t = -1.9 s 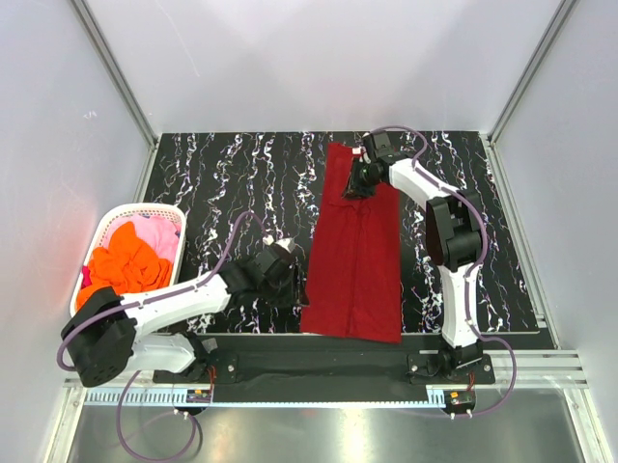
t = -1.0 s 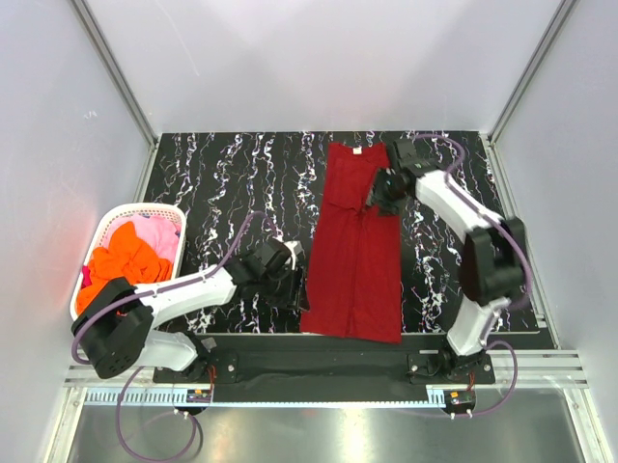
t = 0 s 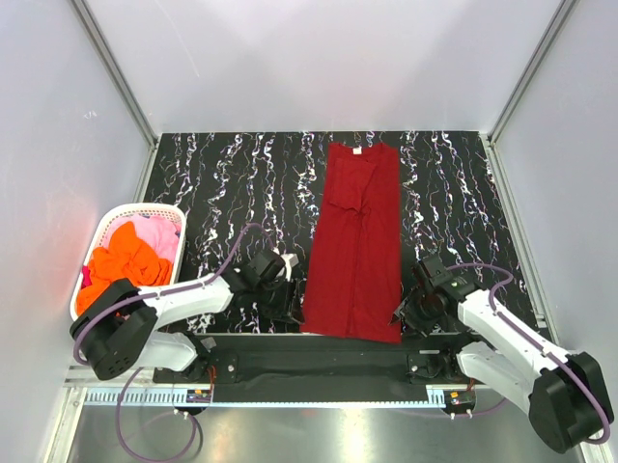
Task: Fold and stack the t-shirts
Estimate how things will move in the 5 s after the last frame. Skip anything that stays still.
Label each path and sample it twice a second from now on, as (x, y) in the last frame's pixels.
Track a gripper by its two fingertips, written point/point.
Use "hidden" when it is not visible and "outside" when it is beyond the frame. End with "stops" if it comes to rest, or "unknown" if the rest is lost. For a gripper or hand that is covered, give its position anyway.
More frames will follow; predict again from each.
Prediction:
dark red t-shirt: (355, 245) (355, 245) (355, 245) (355, 245) (354, 241) (352, 233) stops
left gripper: (305, 323)/(293, 323) (306, 324)/(293, 323) (303, 315)/(289, 314) (293, 284)/(280, 286) (292, 267)/(281, 271) (293, 274)/(281, 276) (296, 289)/(284, 290) (301, 302)/(289, 302) (308, 310)/(296, 312) stops
right gripper: (391, 321)/(403, 334) (384, 302)/(399, 315) (372, 252)/(389, 264) (349, 186)/(363, 191) (347, 179)/(357, 181) (346, 171)/(356, 175) (371, 206)/(384, 213) (392, 262)/(405, 272) (395, 313)/(406, 322) (395, 312)/(402, 318) (394, 309)/(401, 317)

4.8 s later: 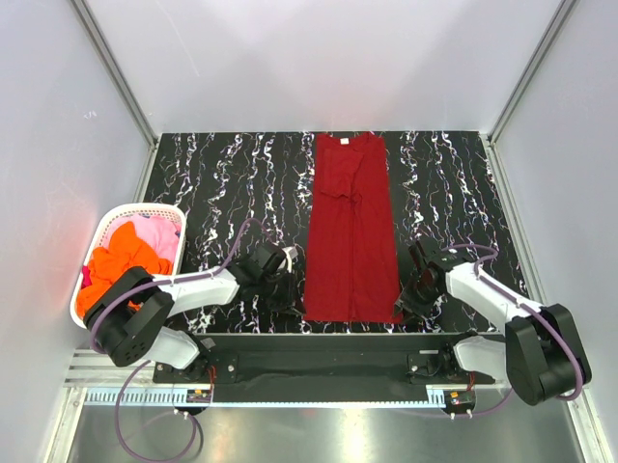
left gripper: (305, 313)/(298, 313) (308, 311)/(298, 311) (311, 311)/(299, 311) (336, 304)/(326, 304) (356, 315)/(348, 314) (357, 316)/(349, 315) (353, 321)/(347, 320) (352, 323)/(347, 322) (354, 322)/(347, 320) (348, 318)/(343, 316) (348, 317)/(343, 315)
right gripper: (394, 311)/(401, 318) (393, 307)/(401, 315) (392, 300)/(401, 309) (392, 284)/(403, 296) (400, 279)/(411, 291) (402, 287)/(410, 298) (398, 301)/(406, 308) (397, 308)/(404, 313) (399, 302)/(405, 310) (398, 293)/(405, 302) (399, 290)/(406, 299)

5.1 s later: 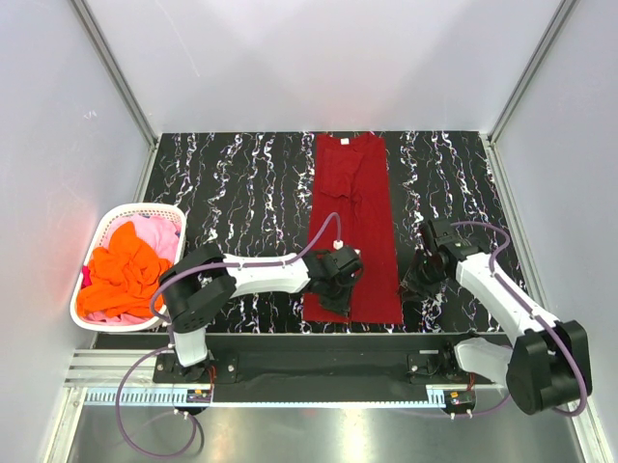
left gripper: (349, 316)/(344, 314) (344, 301)/(337, 299) (356, 295)/(349, 293) (363, 300)/(357, 298) (359, 307)/(354, 305) (360, 305)/(355, 303) (357, 296)/(353, 294) (355, 283)/(348, 281) (343, 280)/(335, 278) (315, 280)/(304, 280) (306, 290)/(295, 290)
right gripper: (400, 289)/(407, 299) (392, 301)/(404, 310) (394, 298)/(404, 306) (387, 262)/(397, 268) (372, 208)/(383, 210) (363, 188)/(370, 190) (360, 179)/(367, 181) (397, 221)/(407, 222) (396, 290)/(401, 302) (393, 289)/(399, 300) (390, 286)/(397, 300)

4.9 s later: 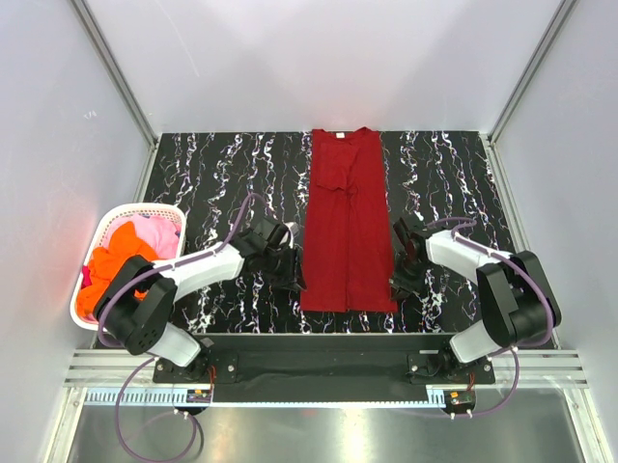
dark red t-shirt: (348, 223) (348, 223) (348, 223) (348, 223) (348, 223) (348, 223) (348, 223) (348, 223) (348, 222) (349, 213) (348, 200)
left gripper: (306, 288)/(295, 289) (301, 298)/(292, 297) (303, 301)/(295, 300) (303, 302)/(298, 303) (304, 303)/(299, 304) (305, 304)/(301, 305) (304, 305)/(301, 306) (305, 304)/(303, 305) (309, 299)/(306, 300) (320, 272)/(317, 273) (315, 230)/(313, 231)
right gripper: (390, 287)/(397, 300) (392, 285)/(398, 298) (393, 293)/(398, 306) (392, 296)/(397, 307) (391, 297)/(396, 307) (390, 298)/(395, 308) (391, 298)/(396, 308) (392, 297)/(396, 306) (392, 293)/(395, 300) (388, 265)/(392, 268) (386, 225)/(390, 227)

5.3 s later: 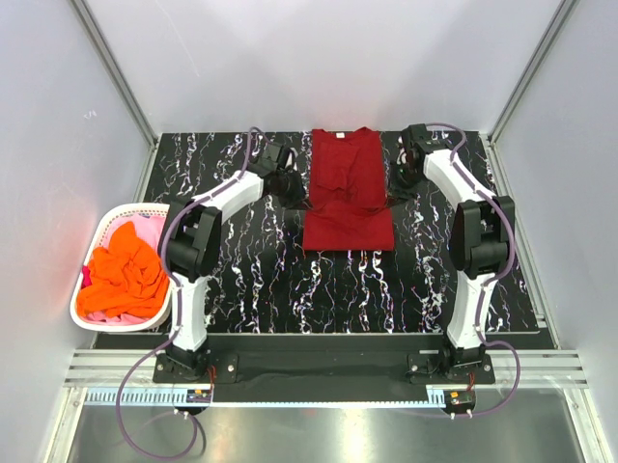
dark red t-shirt: (348, 192) (347, 187) (347, 185) (347, 185) (347, 184) (347, 184) (347, 185) (346, 218) (348, 227) stops
left gripper: (313, 206)/(310, 207) (312, 188)/(309, 189) (312, 188)/(308, 189) (311, 196)/(304, 198) (311, 204)/(300, 207) (311, 222)/(300, 226) (312, 226)/(305, 229) (306, 265)/(301, 267) (303, 239)/(292, 242) (304, 231)/(292, 232) (304, 223)/(293, 223)
right gripper: (385, 204)/(389, 205) (380, 182)/(384, 184) (383, 184)/(388, 186) (384, 194)/(392, 198) (384, 205)/(396, 211) (379, 215)/(392, 221) (382, 227)/(388, 229) (388, 265)/(394, 268) (388, 264)/(400, 271) (387, 258)/(399, 265) (385, 252)/(398, 258)

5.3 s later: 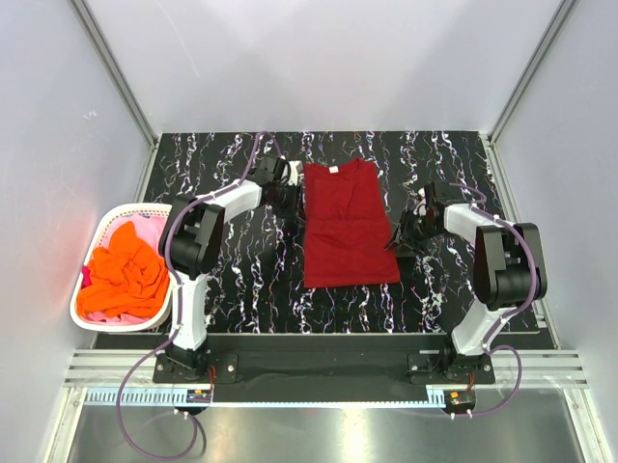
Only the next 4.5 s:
left gripper: (304, 218)/(294, 217) (313, 218)/(301, 217) (315, 223)/(303, 222) (311, 224)/(306, 224) (308, 223)/(304, 223) (305, 218)/(301, 219) (303, 219)/(299, 219) (301, 218)/(297, 218) (290, 212)/(282, 214) (306, 265)/(295, 265)
right gripper: (384, 248)/(397, 255) (385, 226)/(396, 233) (382, 218)/(392, 223) (383, 218)/(389, 221) (383, 215)/(389, 218) (379, 203)/(386, 207) (356, 207)/(364, 209) (340, 218)/(347, 219) (346, 221)/(355, 224) (374, 271)/(385, 273)

